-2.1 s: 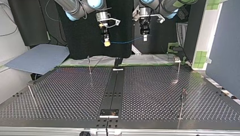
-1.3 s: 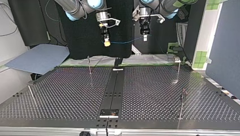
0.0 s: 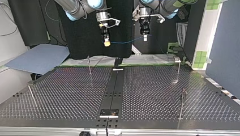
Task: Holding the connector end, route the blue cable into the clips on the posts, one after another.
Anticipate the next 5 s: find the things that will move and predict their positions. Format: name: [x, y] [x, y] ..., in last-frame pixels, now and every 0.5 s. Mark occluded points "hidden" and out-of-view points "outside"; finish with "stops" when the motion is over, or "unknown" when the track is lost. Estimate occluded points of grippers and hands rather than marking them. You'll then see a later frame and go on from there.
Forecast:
blue cable: [127, 42] [127, 42] [127, 42] [127, 42] [128, 41] [129, 40] [129, 39] [130, 39] [133, 42] [136, 44] [138, 48]
robot's left gripper: [144, 39] [144, 39] [144, 39] [144, 39] [144, 39] [144, 39] [146, 38] [146, 38] [148, 40] [151, 41] [154, 43]
robot's right gripper: [107, 43] [107, 43] [107, 43] [107, 43] [108, 42] [109, 39] [109, 39] [109, 39] [113, 43] [114, 47] [116, 54]

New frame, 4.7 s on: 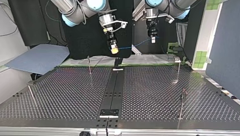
blue cable: [137, 45] [139, 50] [142, 55] [148, 63] [153, 69] [157, 71] [158, 75] [160, 77] [161, 80] [163, 81] [165, 83]
robot's left gripper: [153, 41] [155, 47] [162, 57] [172, 66] [178, 71] [185, 74] [186, 80] [192, 84] [195, 88] [201, 94] [199, 94]
robot's right gripper: [115, 50] [115, 56] [115, 57] [120, 63] [124, 69] [125, 73] [126, 75] [127, 76] [126, 78] [131, 78] [131, 79]

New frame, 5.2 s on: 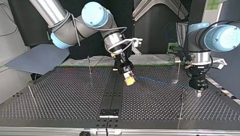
blue cable: [165, 83] [166, 84] [166, 84] [166, 85] [164, 89] [163, 92] [164, 94] [164, 94] [165, 94] [166, 94] [166, 93]
robot's left gripper: [198, 95] [198, 97] [198, 100] [200, 105] [197, 105] [195, 105] [195, 106] [197, 107] [195, 106] [201, 103] [195, 96]
robot's right gripper: [131, 79] [130, 80] [130, 80] [128, 82] [125, 86] [126, 87] [126, 94] [125, 94] stops

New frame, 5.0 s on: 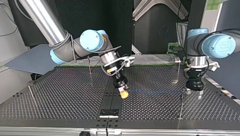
robot's left gripper: [193, 94] [185, 82] [186, 77] [182, 77] [181, 75] [182, 78] [186, 82] [188, 84] [188, 84] [186, 84] [176, 82]

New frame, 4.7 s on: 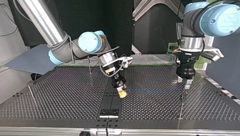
robot's left gripper: [183, 83] [174, 82] [174, 88] [166, 87] [162, 92] [164, 96] [165, 96] [165, 98] [166, 98] [154, 92] [144, 86]
robot's right gripper: [124, 92] [123, 92] [122, 93] [122, 93] [122, 93] [122, 93] [122, 92] [122, 92] [122, 92] [121, 85] [118, 78]

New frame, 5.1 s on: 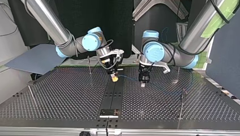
blue cable: [167, 92] [165, 91] [163, 88] [162, 86] [160, 84] [159, 82] [157, 80] [155, 79] [152, 78] [151, 70] [148, 70]
robot's left gripper: [142, 85] [138, 78] [132, 74] [130, 70] [128, 66] [126, 63] [122, 57] [119, 52] [116, 49] [113, 45] [107, 46]
robot's right gripper: [116, 77] [112, 73] [112, 67] [108, 65] [106, 61] [104, 57] [102, 55] [100, 49] [96, 47] [92, 47] [90, 47]

